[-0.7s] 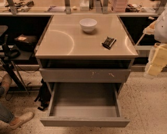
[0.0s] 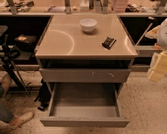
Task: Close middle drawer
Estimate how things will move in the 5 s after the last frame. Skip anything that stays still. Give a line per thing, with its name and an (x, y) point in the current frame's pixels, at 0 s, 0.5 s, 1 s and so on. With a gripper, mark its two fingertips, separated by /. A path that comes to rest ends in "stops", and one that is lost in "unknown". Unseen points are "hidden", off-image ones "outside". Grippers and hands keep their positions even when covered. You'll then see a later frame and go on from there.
gray drawer: (85, 105) (85, 105) (85, 105) (85, 105) (85, 105) (85, 105) (85, 104) (85, 103) (85, 98) (85, 94) (85, 94)
robot gripper: (145, 36)/(150, 79) (139, 55)/(142, 106) (132, 82)/(133, 125) (124, 107)/(126, 133) (120, 115)/(122, 133) (115, 120)/(115, 133) (108, 122)/(105, 133) (103, 122)/(97, 133) (104, 118)/(96, 133) (105, 115)/(94, 133) (103, 112)/(92, 133)

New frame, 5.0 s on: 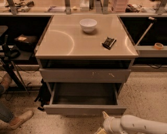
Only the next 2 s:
gray drawer: (85, 94) (84, 91) (84, 89) (85, 87) (85, 83)
robot gripper: (103, 112)/(92, 133) (102, 107)/(92, 131) (100, 104)/(90, 128) (98, 101)/(87, 123) (94, 96)/(83, 118)

